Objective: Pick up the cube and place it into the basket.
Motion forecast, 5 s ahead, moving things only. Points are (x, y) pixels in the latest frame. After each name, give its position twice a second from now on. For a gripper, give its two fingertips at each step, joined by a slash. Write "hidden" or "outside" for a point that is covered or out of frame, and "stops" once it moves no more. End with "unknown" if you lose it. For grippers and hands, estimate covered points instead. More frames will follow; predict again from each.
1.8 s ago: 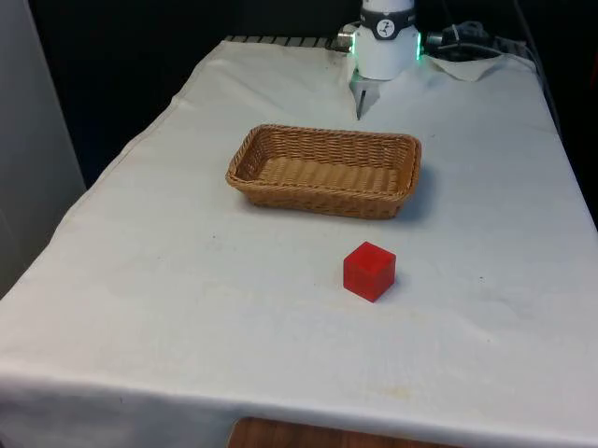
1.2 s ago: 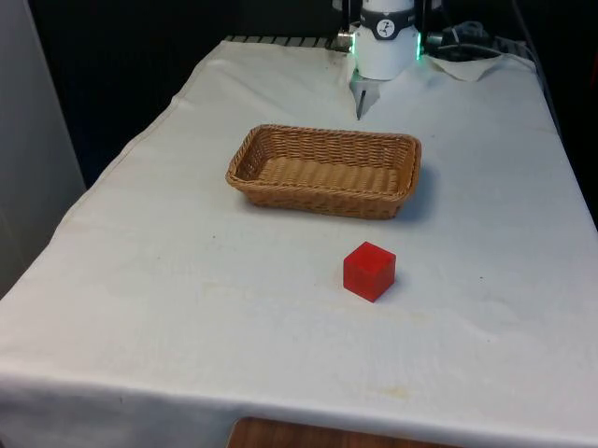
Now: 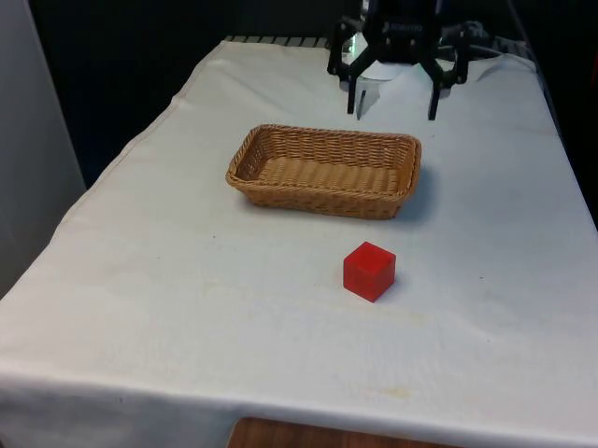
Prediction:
red cube: (369, 272) (369, 272) (369, 272) (369, 272) (369, 272) (369, 272) (369, 272) (369, 272) (370, 258) (373, 221) (372, 187)
black two-finger gripper: (350, 113)/(432, 119) (346, 149)/(426, 157) (344, 186)/(422, 195) (343, 218)/(418, 230) (340, 240)/(412, 256) (336, 254)/(406, 275) (337, 262)/(400, 283) (343, 269)/(393, 285) (348, 258)/(390, 272) (351, 221)/(394, 235) (349, 186)/(392, 199)

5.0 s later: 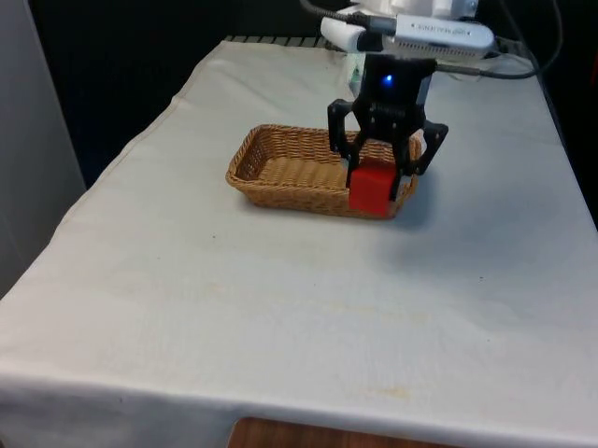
red cube: (372, 187) (365, 151) (355, 131) (342, 124) (329, 117) (322, 124) (324, 140) (327, 151) (327, 158) (326, 164) (326, 167)
black two-finger gripper: (349, 186)/(392, 199) (342, 151)/(384, 164) (332, 129)/(373, 142) (320, 123)/(359, 136) (308, 117)/(346, 129) (303, 124)/(340, 135) (305, 140)/(341, 150) (307, 151)/(343, 161) (305, 154)/(347, 165) (301, 154)/(353, 167) (298, 140)/(354, 155)

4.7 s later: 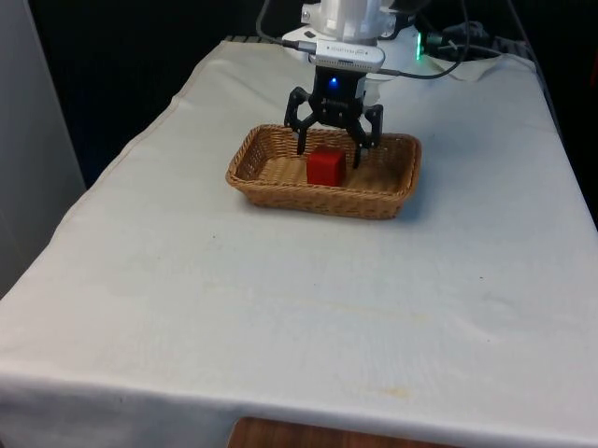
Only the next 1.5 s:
black two-finger gripper: (300, 154)/(355, 168) (297, 131)/(354, 146) (293, 108)/(352, 123) (290, 85)/(350, 100)

